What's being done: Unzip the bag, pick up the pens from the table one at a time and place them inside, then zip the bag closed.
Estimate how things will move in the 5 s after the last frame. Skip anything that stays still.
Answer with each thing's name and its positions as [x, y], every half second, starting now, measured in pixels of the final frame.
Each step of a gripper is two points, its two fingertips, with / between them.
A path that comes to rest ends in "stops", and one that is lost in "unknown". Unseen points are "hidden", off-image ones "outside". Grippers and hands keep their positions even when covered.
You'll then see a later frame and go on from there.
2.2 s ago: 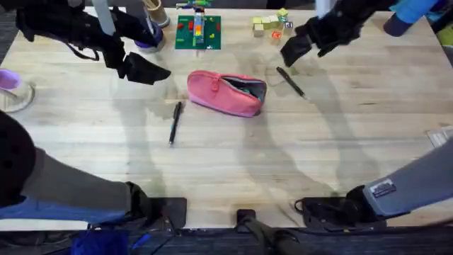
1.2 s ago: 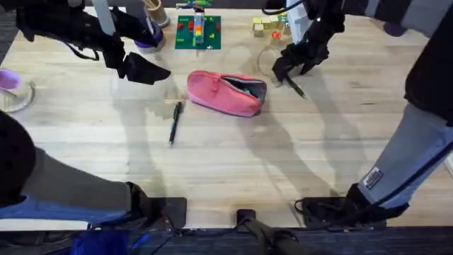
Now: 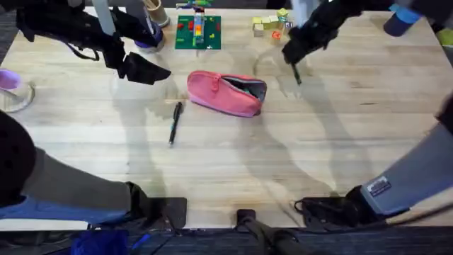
pink zippered pouch: [226, 93] [226, 93] [226, 93] [226, 93] [226, 93] [221, 88] [217, 86] stops
black pen: [294, 68] [283, 59] [263, 78] [256, 89] [247, 90] [238, 83] hidden hidden hidden [229, 80] [229, 80]
robot's left gripper: [158, 44]/[170, 70] [158, 44]/[170, 70] [158, 44]/[170, 69] [158, 44]/[170, 69] [158, 44]/[170, 69] [158, 44]/[170, 69] [158, 44]/[170, 69] [158, 44]/[170, 69] [160, 43]/[171, 67] [139, 49]/[157, 77] [124, 78]/[154, 91]
robot's right gripper: [290, 60]/[290, 60] [277, 54]/[277, 53] [256, 75]/[256, 75] [252, 87]/[252, 87] [245, 92]/[245, 92] [228, 75]/[228, 75] [223, 75]/[223, 75] [219, 94]/[223, 66] [222, 98]/[225, 68] [241, 72]/[250, 35] [248, 47]/[265, 11]

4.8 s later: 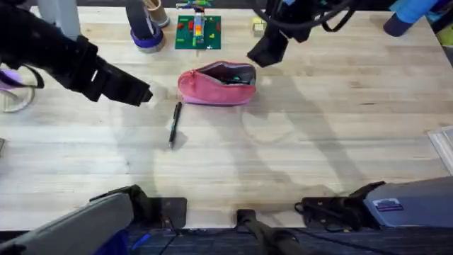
black pen: [175, 124] [175, 124] [175, 124] [175, 124] [175, 124] [175, 124] [175, 124] [173, 124] [171, 105] [176, 50] [212, 30]
robot's left gripper: [119, 73]/[149, 92] [138, 67]/[167, 75] [146, 76]/[180, 84] [152, 110]/[183, 111] [154, 108]/[186, 109] [160, 121]/[190, 125] [166, 122]/[184, 124] [175, 123]/[175, 123] [171, 109]/[171, 109] [171, 41]/[171, 41] [204, 26]/[204, 26]
robot's right gripper: [248, 51]/[263, 13] [247, 45]/[265, 10] [262, 46]/[285, 15] [268, 45]/[293, 13] [266, 40]/[292, 8] [266, 40]/[292, 7] [266, 40]/[292, 7] [266, 40]/[292, 7] [268, 47]/[293, 16] [279, 57]/[305, 23] [288, 59]/[315, 24]

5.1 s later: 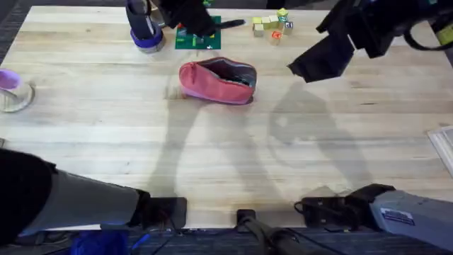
black pen: [219, 26] [230, 43] [242, 59] [232, 71] [228, 74] hidden hidden hidden hidden hidden hidden
robot's left gripper: [214, 25]/[214, 25] [238, 41]/[238, 41] [241, 56]/[241, 57] [232, 74]/[232, 75] [223, 78]/[223, 82] [217, 57]/[216, 83] [187, 31]/[192, 62] [151, 31]/[160, 60] [146, 50]/[156, 77] [151, 57]/[158, 84] [158, 62]/[162, 89]
robot's right gripper: [290, 62]/[317, 27] [292, 65]/[319, 30] [292, 64]/[319, 30] [295, 64]/[322, 29] [295, 64]/[322, 28] [295, 64]/[322, 29] [294, 62]/[323, 30] [263, 37]/[297, 6] [201, 27]/[242, 17] [157, 35]/[206, 30] [158, 38]/[206, 41]

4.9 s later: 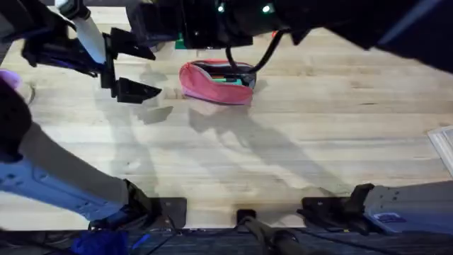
robot's left gripper: [155, 58]/[160, 87] [159, 63]/[164, 89] [159, 63]/[164, 89] [159, 63]/[164, 89] [159, 63]/[164, 89] [159, 63]/[164, 89] [159, 63]/[164, 89] [159, 63]/[164, 89] [159, 63]/[164, 89] [159, 63]/[164, 89] [173, 57]/[176, 85]
robot's right gripper: [156, 34]/[205, 34] [161, 55]/[203, 64] [162, 59]/[202, 67] [159, 63]/[197, 71] [161, 70]/[196, 76] [173, 69]/[195, 73] [185, 71]/[185, 71] [184, 71]/[184, 71] [180, 57]/[180, 57] stops

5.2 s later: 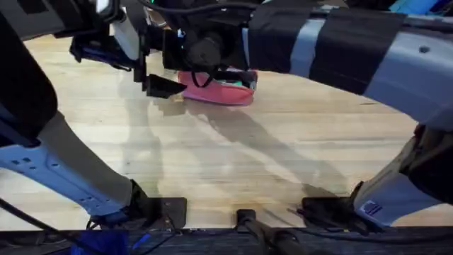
robot's left gripper: [184, 55]/[186, 84] [190, 64]/[191, 82] [190, 74]/[190, 74] stops
robot's right gripper: [177, 60]/[178, 60] [177, 60]/[178, 60] [188, 61]/[189, 61] [244, 56]/[244, 56] [253, 38]/[253, 38] [191, 32]/[225, 30] [184, 50]/[215, 49] [185, 62]/[215, 64] [195, 68]/[201, 69] [198, 68]/[198, 68] [224, 67]/[225, 67]

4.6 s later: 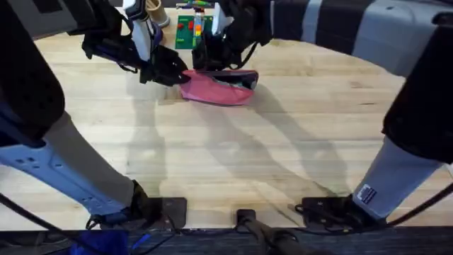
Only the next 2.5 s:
robot's right gripper: [200, 67]/[200, 67] [231, 67]/[231, 67] [267, 64]/[267, 64] [270, 83]/[270, 83] [266, 73]/[289, 79] [259, 70]/[289, 66]

